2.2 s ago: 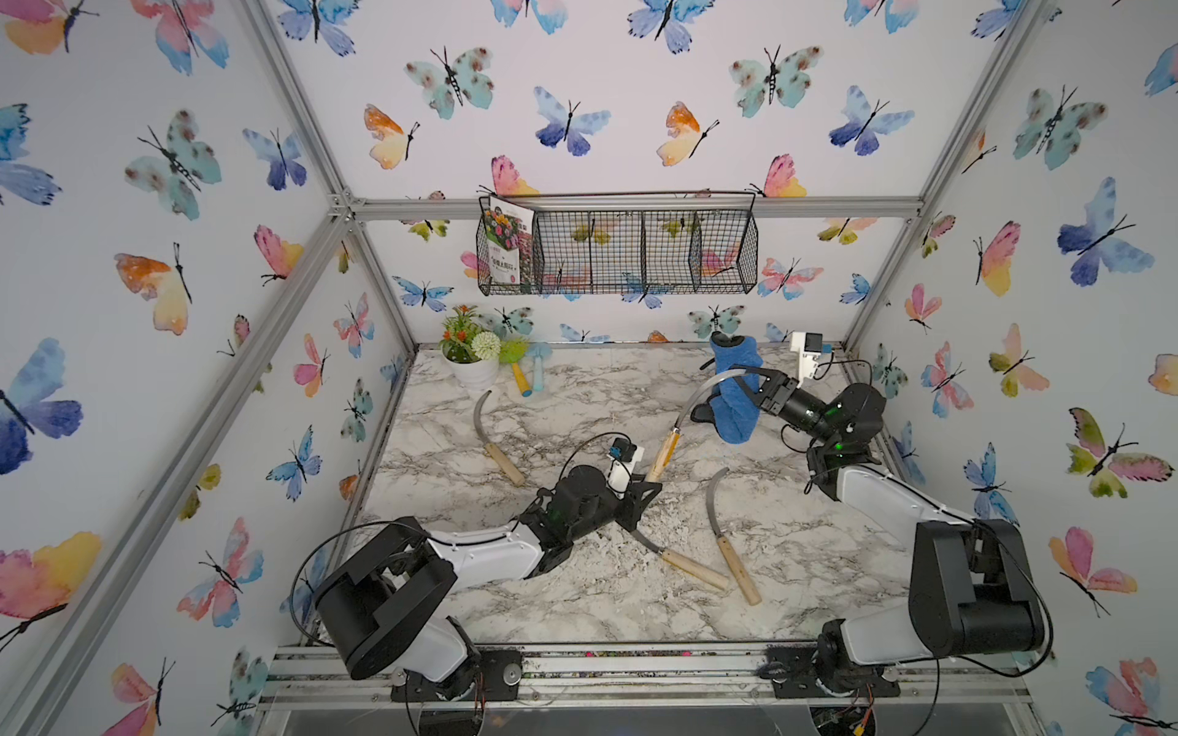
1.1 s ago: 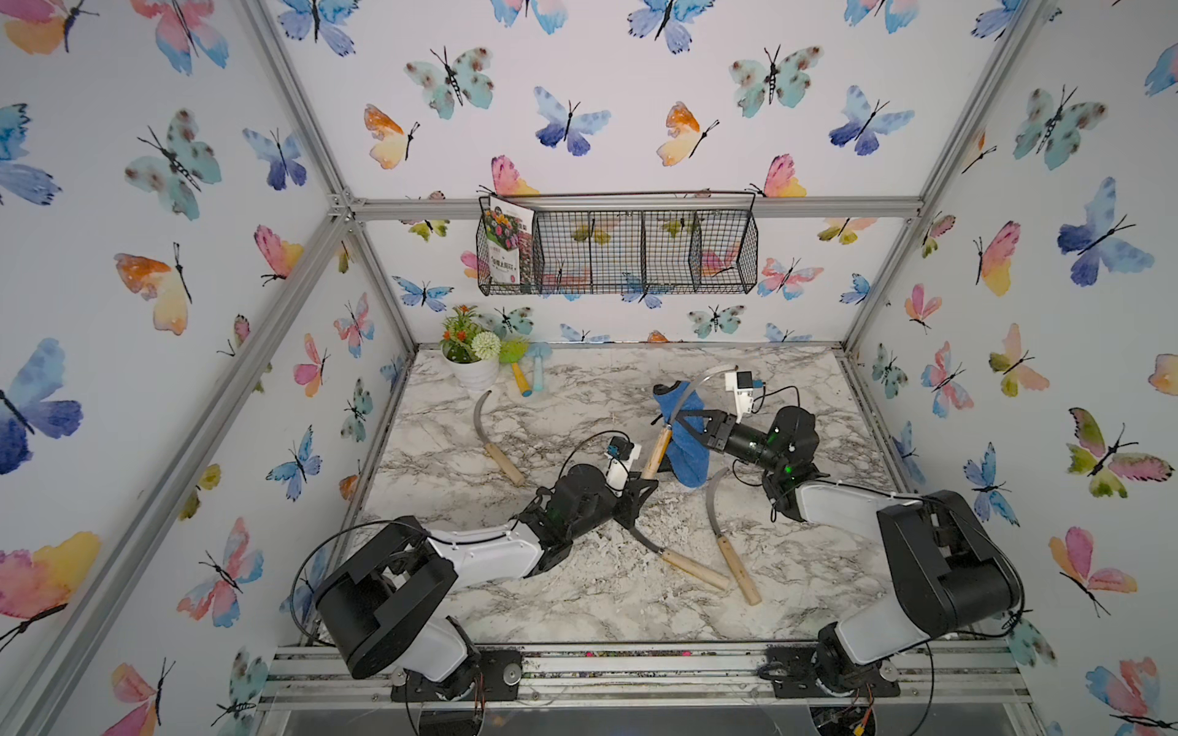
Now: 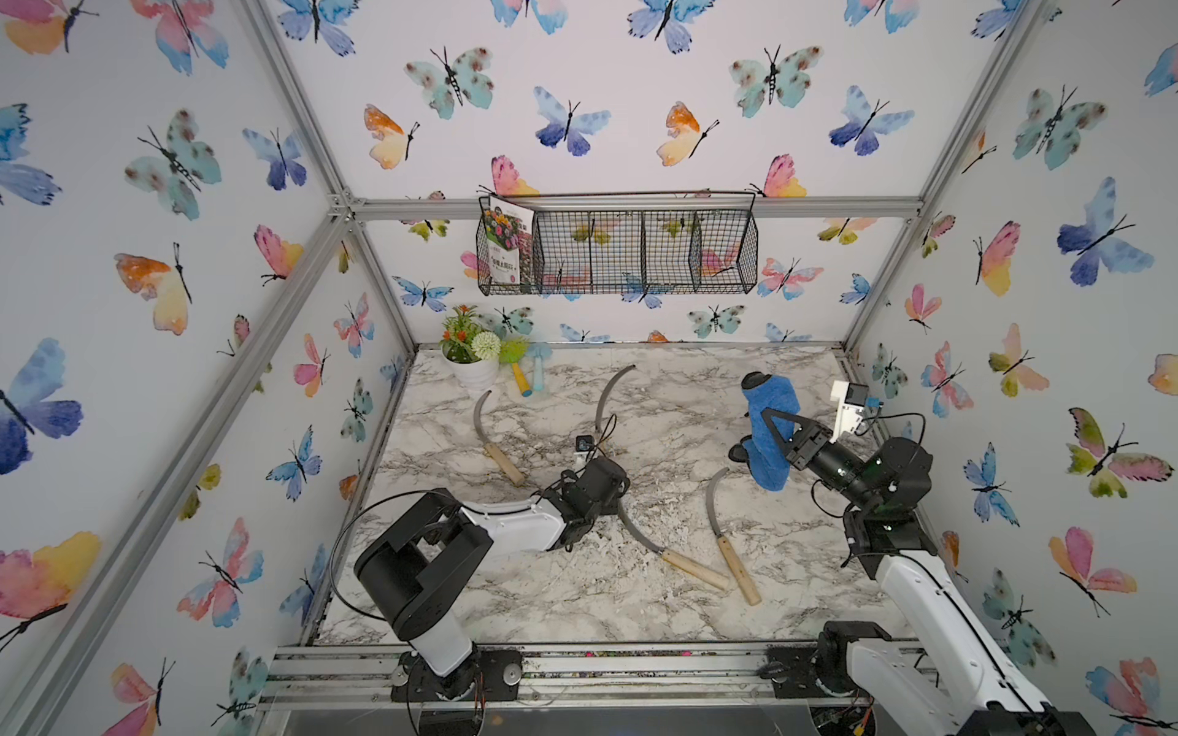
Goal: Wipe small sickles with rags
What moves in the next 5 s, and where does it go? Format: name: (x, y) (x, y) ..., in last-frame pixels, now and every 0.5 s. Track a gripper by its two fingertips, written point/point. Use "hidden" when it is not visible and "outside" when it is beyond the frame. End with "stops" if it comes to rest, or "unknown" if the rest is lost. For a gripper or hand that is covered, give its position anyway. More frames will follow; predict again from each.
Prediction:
small sickle with wooden handle: (602, 421) (563, 434) (584, 421) stops
blue rag: (768, 431) (760, 471) (771, 456) stops
robot's left gripper: (594, 485)/(604, 484) (564, 494)/(574, 492) (578, 471)/(587, 470) (563, 468)/(596, 467) (637, 519)/(688, 516) (622, 561)/(666, 547) (662, 570)/(703, 556) (673, 575)/(698, 567) (664, 583)/(686, 575) (663, 598)/(684, 594) (660, 605)/(678, 604)
robot's right gripper: (765, 410)/(766, 410) (759, 449)/(761, 449) (772, 436)/(775, 437) stops

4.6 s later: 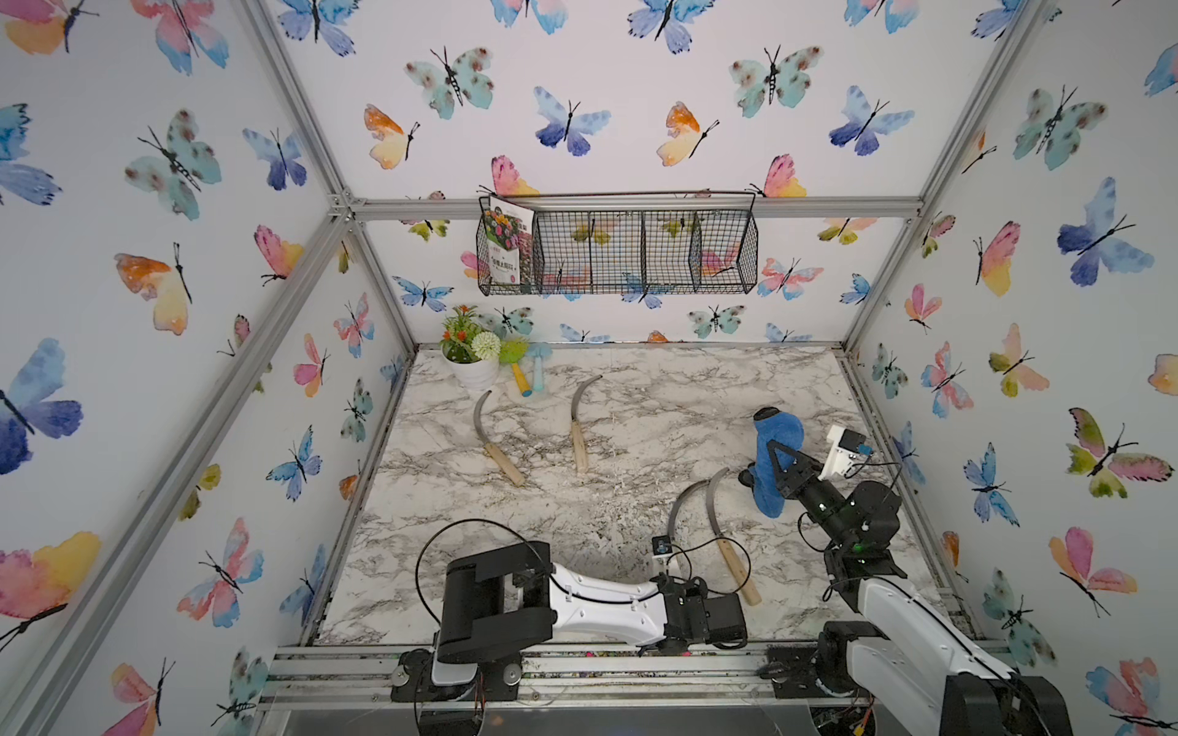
small sickle with wooden handle: (679, 548) (677, 550) (665, 538) (652, 527) (651, 512) (653, 496) (655, 489) (651, 488) stops
blue rag: (773, 462) (773, 462) (770, 465) (766, 469) (736, 475) (699, 482) (680, 478) (673, 481) stops
robot's left gripper: (663, 601)/(684, 599) (660, 605)/(679, 604) (659, 602)/(677, 602) (654, 589)/(663, 590) (604, 522)/(614, 524) (624, 494)/(633, 499) (637, 500)/(645, 506) (628, 511)/(636, 516) (623, 507)/(635, 515) (624, 513)/(629, 516) (621, 501)/(627, 506)
robot's right gripper: (771, 443)/(773, 443) (771, 443)/(773, 444) (770, 444)/(772, 445) (766, 449)/(768, 449) (772, 446)/(774, 447) (688, 467)/(692, 466) (663, 453)/(667, 453) (654, 460)/(657, 460) stops

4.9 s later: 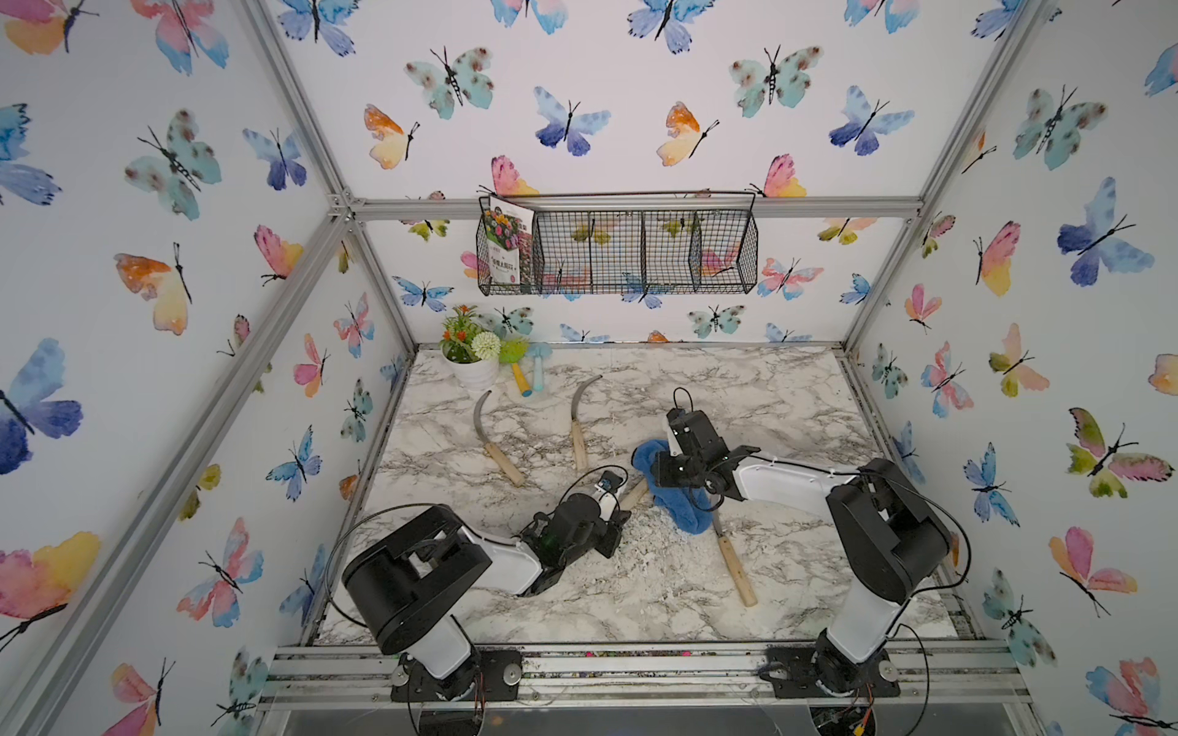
blue rag: (672, 486) (665, 483) (655, 486) (647, 490) (646, 487) (644, 484) (642, 486) (637, 496) (647, 490) (660, 484) (673, 478)
robot's right gripper: (654, 468)/(658, 468) (655, 460)/(658, 460) (626, 477)/(629, 476) (651, 463)/(655, 463) (620, 475)/(624, 474) (630, 462)/(634, 462) (612, 478)/(616, 477) (622, 476)/(625, 475) (617, 484)/(620, 483) (624, 479)/(627, 478) (658, 462)/(662, 462)

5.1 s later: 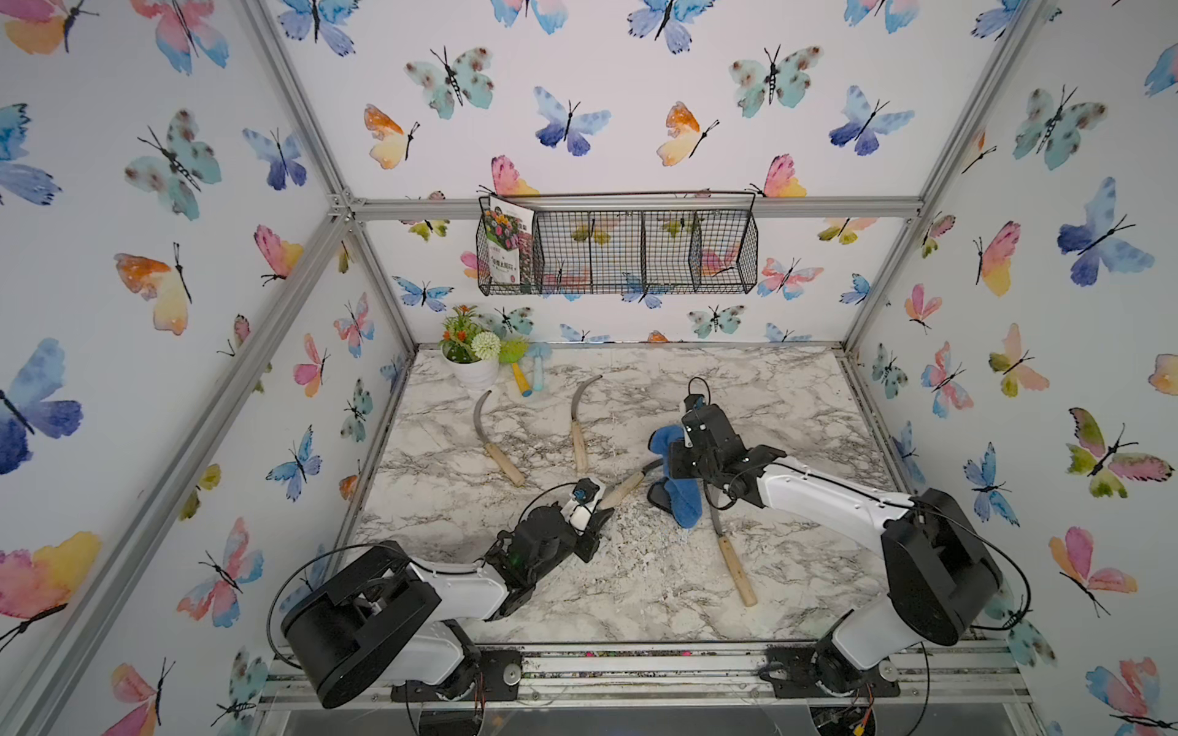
blue rag: (675, 477) (691, 470) (706, 464) (722, 458) (701, 443) (640, 454) (670, 453) (663, 457) stops
robot's right gripper: (674, 451)/(678, 450) (730, 429)/(735, 430) (712, 430)/(716, 430) (695, 435)/(699, 435) (671, 433)/(675, 433) (613, 447)/(617, 446) (660, 437)/(663, 437) (621, 450)/(624, 449) (647, 442)/(651, 442) (657, 441)/(661, 441) (631, 452)/(634, 452)

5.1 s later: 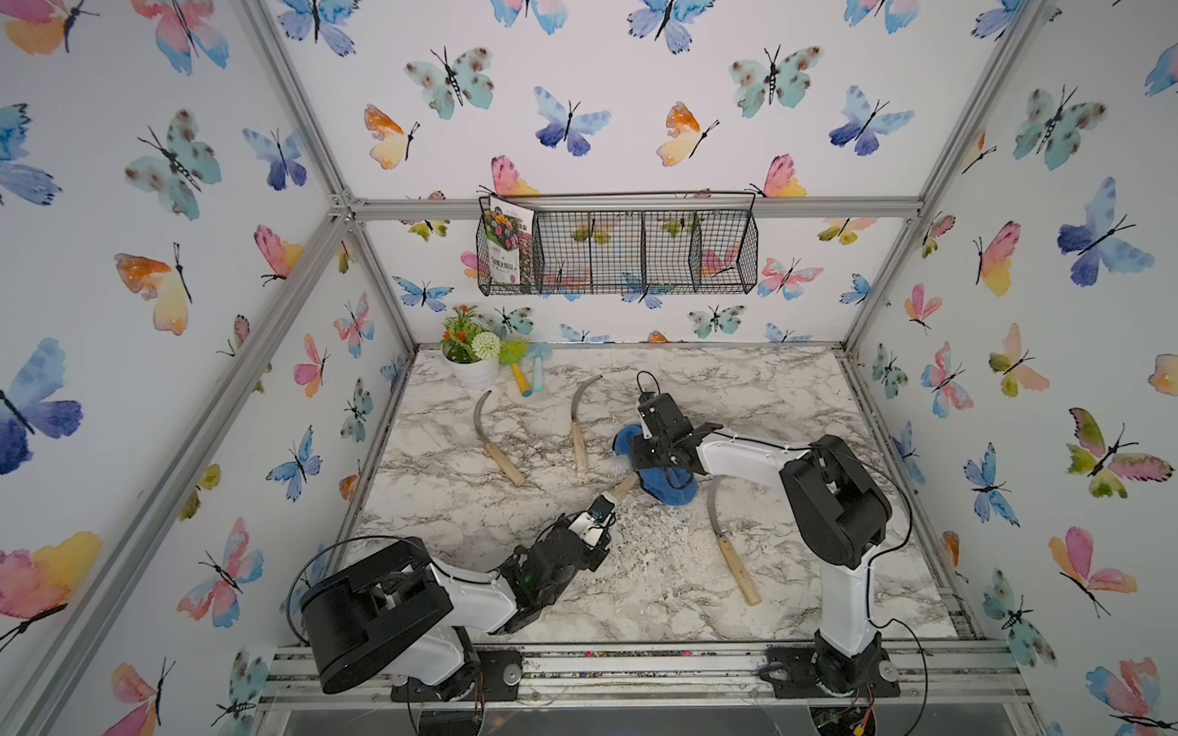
small sickle with wooden handle: (639, 477) (630, 470) (613, 460) (615, 446) (655, 429) (661, 459) (654, 453) (647, 447) (642, 445) (625, 429) (610, 403)
blue rag: (655, 466) (674, 457) (690, 458) (705, 470) (667, 502) (669, 507) (663, 503) (657, 499) (653, 497) (654, 500) (651, 509)
robot's left gripper: (601, 506)/(609, 512) (602, 504)/(610, 510) (569, 487)/(578, 491) (578, 464)/(587, 466) (622, 460)/(630, 461) (621, 500)/(629, 503) (630, 515)/(638, 518) (633, 524)/(641, 527) (635, 522)/(643, 525) (629, 510)/(637, 513) (606, 458)/(615, 461)
robot's right gripper: (638, 450)/(642, 449) (671, 442)/(675, 443) (696, 442)/(700, 443) (695, 452)/(699, 452) (658, 480)/(662, 479) (653, 483)/(657, 482) (646, 477)/(650, 476) (638, 479)/(642, 478) (633, 477)/(637, 476) (648, 479)/(651, 478) (624, 496)/(627, 495)

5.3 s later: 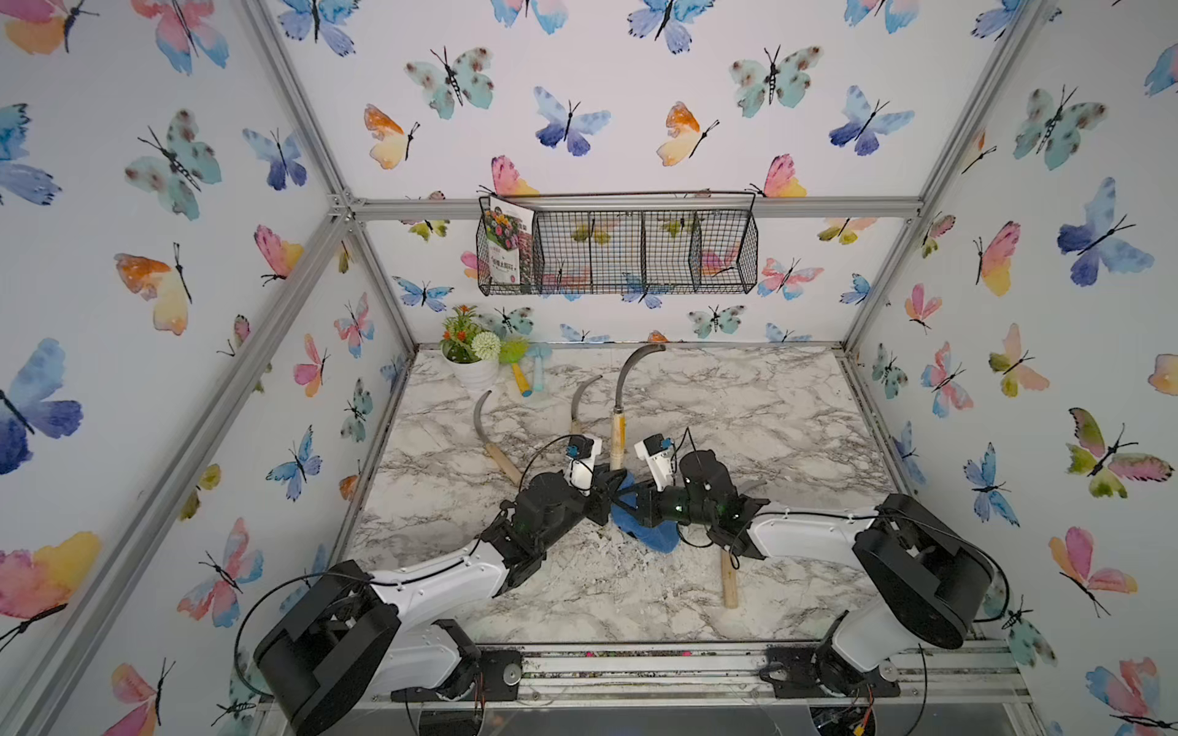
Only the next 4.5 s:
small sickle with wooden handle: (624, 407) (623, 416) (625, 417) (628, 415) (630, 414) (635, 418) (639, 421) (640, 432) stops
robot's left gripper: (614, 466)/(622, 470) (620, 469)/(628, 474) (621, 473)/(629, 478) (623, 472)/(631, 476) (627, 471)/(634, 477) (632, 476)/(639, 481) (634, 478)/(641, 483) (626, 494)/(634, 498) stops
robot's right gripper: (613, 495)/(615, 494) (615, 495)/(617, 494) (614, 492)/(616, 490) (611, 496)/(613, 494) (615, 494)/(618, 492) (618, 498)/(620, 496) (625, 493)/(627, 492) (650, 484)/(652, 484) (632, 488)/(634, 488) (636, 481)/(638, 480)

